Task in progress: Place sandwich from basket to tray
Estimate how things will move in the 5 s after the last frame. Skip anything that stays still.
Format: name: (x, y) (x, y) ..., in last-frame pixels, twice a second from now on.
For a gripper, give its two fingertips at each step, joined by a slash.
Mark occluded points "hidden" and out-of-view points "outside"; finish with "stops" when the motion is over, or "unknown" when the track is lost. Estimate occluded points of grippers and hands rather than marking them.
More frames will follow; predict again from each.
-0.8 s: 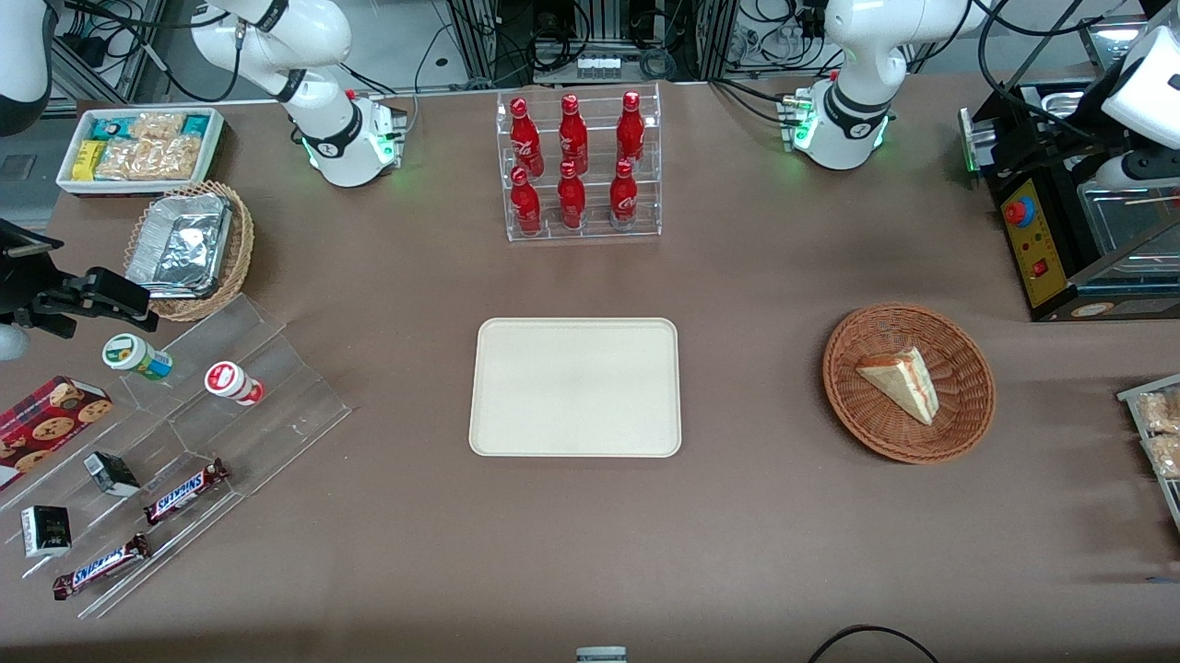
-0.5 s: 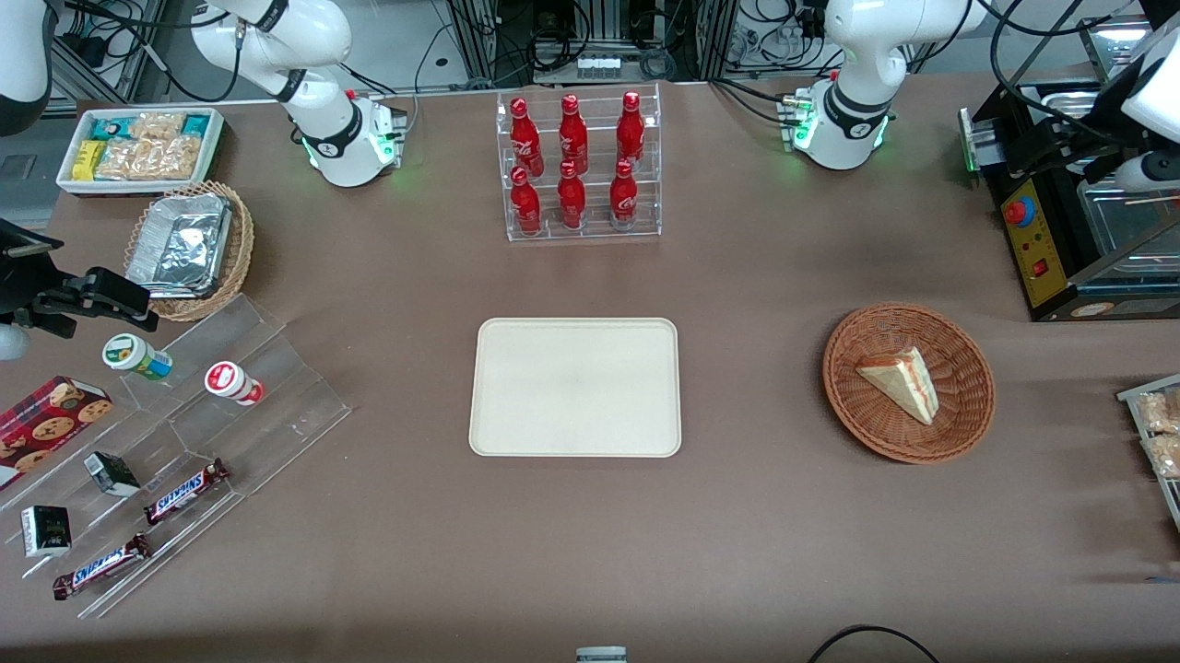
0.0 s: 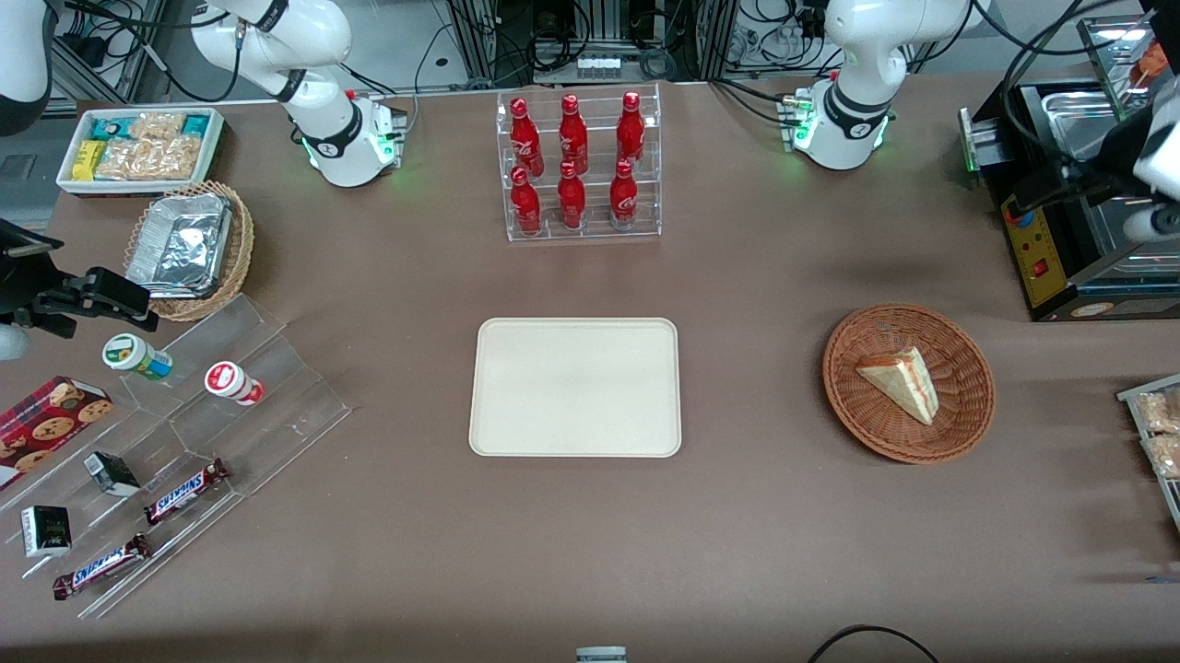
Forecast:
triangular sandwich: (902, 383) (902, 383) (902, 383) (902, 383) (902, 383) (902, 383) (902, 383) (898, 381) (880, 372) (862, 363) (805, 356)
gripper: (1013, 213)/(1083, 200) (994, 285)/(1048, 255) (967, 348)/(999, 302) (927, 372)/(944, 326) (911, 373)/(929, 330) (903, 382)/(925, 341) (898, 385)/(919, 344) (893, 381)/(910, 350) (897, 368)/(905, 355) (898, 342)/(908, 330) (801, 326)/(814, 320)

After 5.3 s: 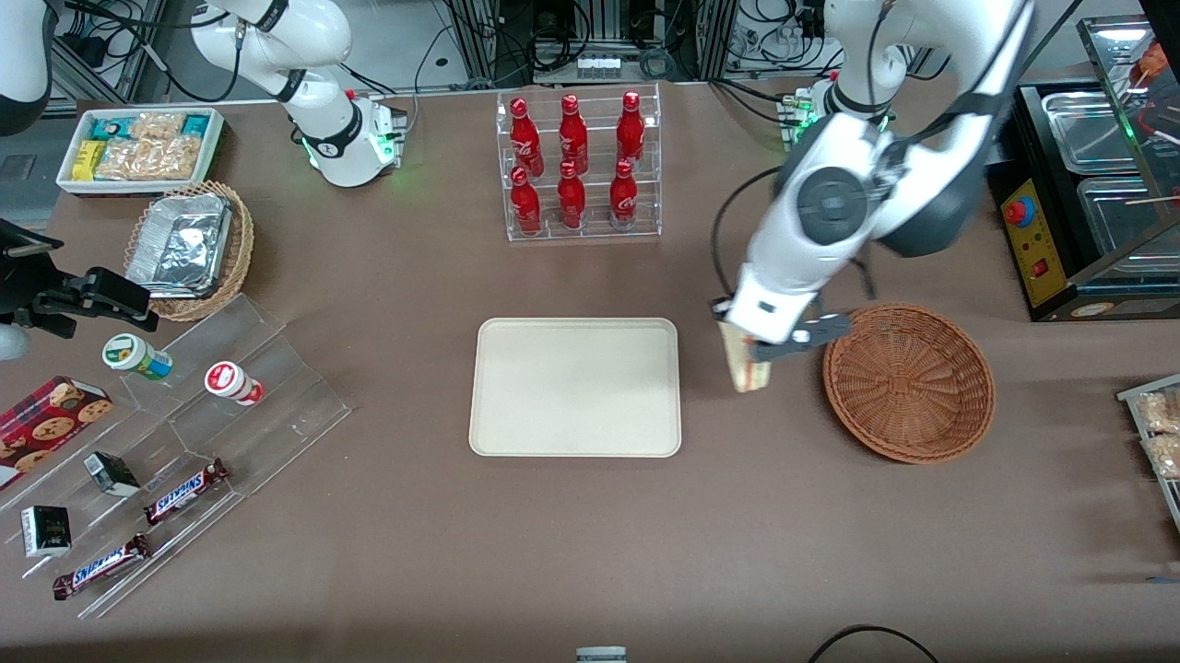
triangular sandwich: (743, 354) (681, 365) (655, 380) (646, 384) (639, 387) stops
gripper: (740, 318)/(752, 314) (675, 334)/(687, 332) (651, 353)/(664, 351) (641, 360)/(654, 358) (633, 366)/(647, 364) (623, 371)/(668, 360) (636, 346)/(690, 326) (701, 329)/(756, 298) (798, 288)/(860, 256) (900, 243)/(967, 216) (1009, 190)/(1077, 170)

